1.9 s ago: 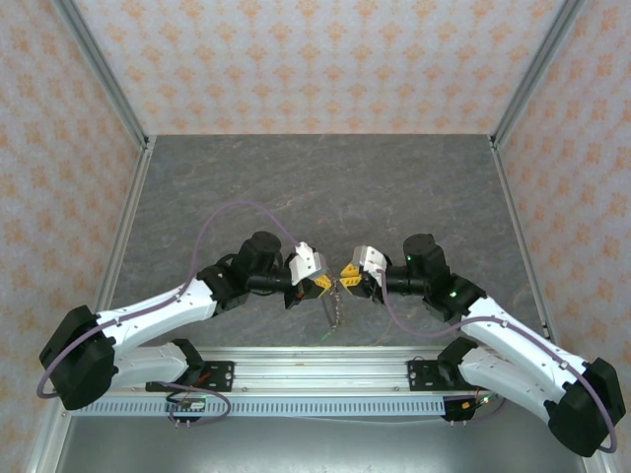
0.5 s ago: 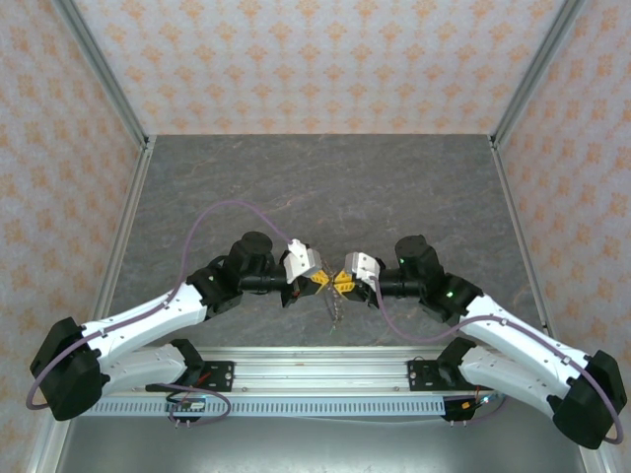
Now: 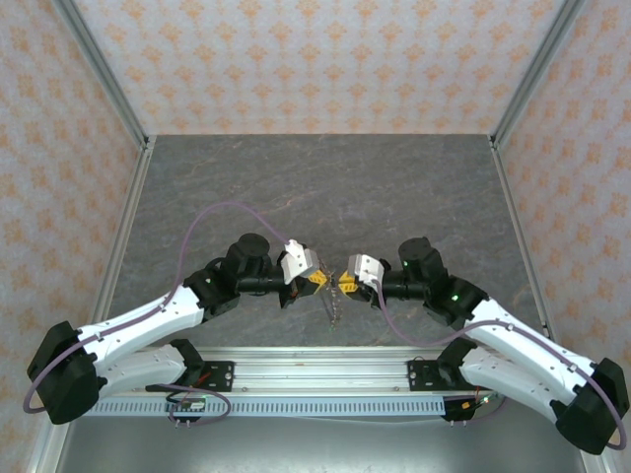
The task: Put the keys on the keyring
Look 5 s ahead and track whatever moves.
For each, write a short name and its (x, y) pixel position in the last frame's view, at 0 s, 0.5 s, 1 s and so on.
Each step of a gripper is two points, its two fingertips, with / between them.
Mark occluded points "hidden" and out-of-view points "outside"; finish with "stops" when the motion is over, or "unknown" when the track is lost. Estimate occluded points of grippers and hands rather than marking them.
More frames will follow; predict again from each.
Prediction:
robot's right gripper: (340, 285)/(341, 281) (335, 284)/(336, 279) (331, 283)/(331, 277) (329, 280)/(329, 276) (334, 281)/(334, 280) (333, 276)/(334, 269) (328, 279)/(329, 273) stops

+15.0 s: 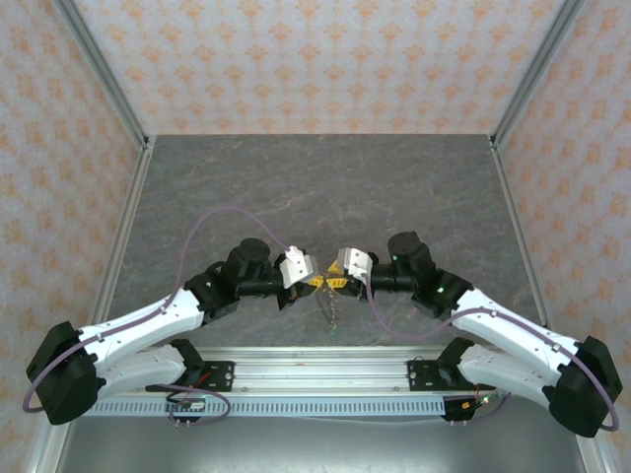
metal keyring plate: (325, 295) (324, 296) (324, 296) (324, 297) (325, 298) (325, 298) (321, 300) (317, 302) (313, 303) (318, 298) (319, 295)
key with green tag: (333, 327) (331, 330) (330, 333) (331, 334) (333, 335) (335, 334) (335, 332) (328, 330) (322, 329) (322, 320) (322, 321)
robot's right gripper: (328, 280)/(330, 271) (324, 282)/(324, 275) (324, 282)/(324, 282) (326, 284)/(326, 284) (325, 283)/(325, 283) (328, 284)/(328, 280) (328, 284)/(328, 284) (326, 285)/(326, 285) (325, 287)/(325, 287) (324, 290)/(324, 290) (329, 278)/(331, 275)

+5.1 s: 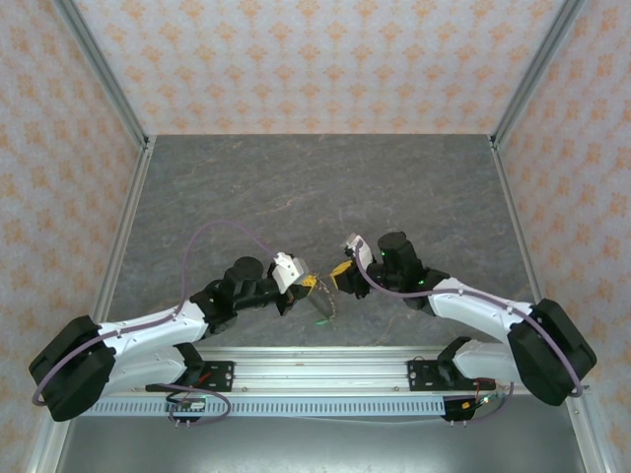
metal keyring plate: (318, 295) (317, 297) (318, 297) (318, 297) (318, 297) (321, 293) (317, 293) (316, 292) (321, 291) (326, 289) (331, 287)
key with green tag: (322, 322) (324, 323) (327, 324) (329, 324) (331, 324) (331, 318) (318, 319) (319, 322) (328, 321) (332, 318) (336, 316)
key with black tag: (322, 284) (321, 277) (321, 278) (321, 279) (320, 280) (322, 279) (322, 280) (323, 280) (329, 278) (336, 274) (344, 269)
robot's left gripper: (315, 281)/(315, 281) (315, 282)/(315, 282) (315, 281)/(315, 281) (317, 280)/(317, 280) (317, 282)/(317, 282) (319, 280)/(319, 280) (317, 280)/(317, 280) (316, 280)/(316, 280) (317, 274)/(317, 274) (329, 270)/(329, 270) (340, 269)/(340, 269)
robot's right gripper: (332, 276)/(334, 273) (327, 277)/(329, 273) (321, 284)/(323, 280) (325, 269)/(327, 266) (320, 278)/(322, 274) (315, 272)/(316, 270) (328, 253)/(331, 250) (326, 270)/(328, 267) (344, 263)/(347, 260) (363, 253)/(367, 250) (371, 250)/(375, 248)

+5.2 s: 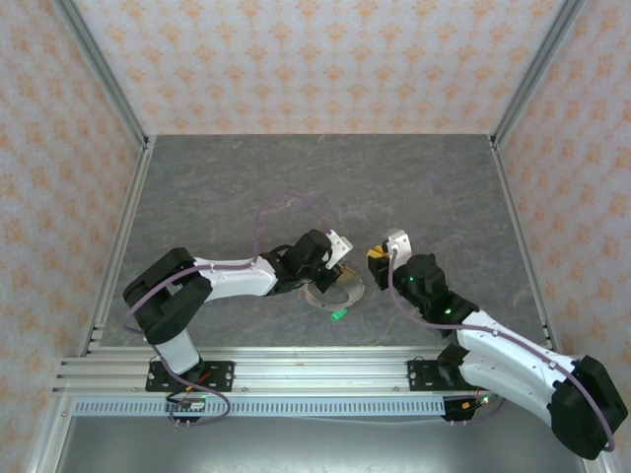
metal keyring plate: (333, 287) (322, 290) (319, 290) (314, 289) (308, 286) stops
key with green tag: (338, 314) (353, 318) (353, 316) (348, 318) (339, 317) stops
key with black tag: (347, 267) (333, 264) stops
robot's left gripper: (340, 268)/(341, 268) (315, 250)/(323, 256) (291, 248)/(300, 254) (262, 245)/(278, 251) (243, 249)/(264, 255) (212, 248)/(251, 252) (204, 248)/(243, 249) (192, 237)/(231, 237) (194, 227)/(230, 228) (193, 221)/(227, 221) (191, 220)/(226, 218)
robot's right gripper: (371, 251)/(377, 248) (356, 273)/(365, 268) (344, 294)/(352, 290) (340, 299)/(347, 297) (330, 288)/(339, 285) (386, 224)/(410, 220) (419, 227)/(442, 228) (421, 222)/(445, 224) (433, 216)/(466, 226) stops

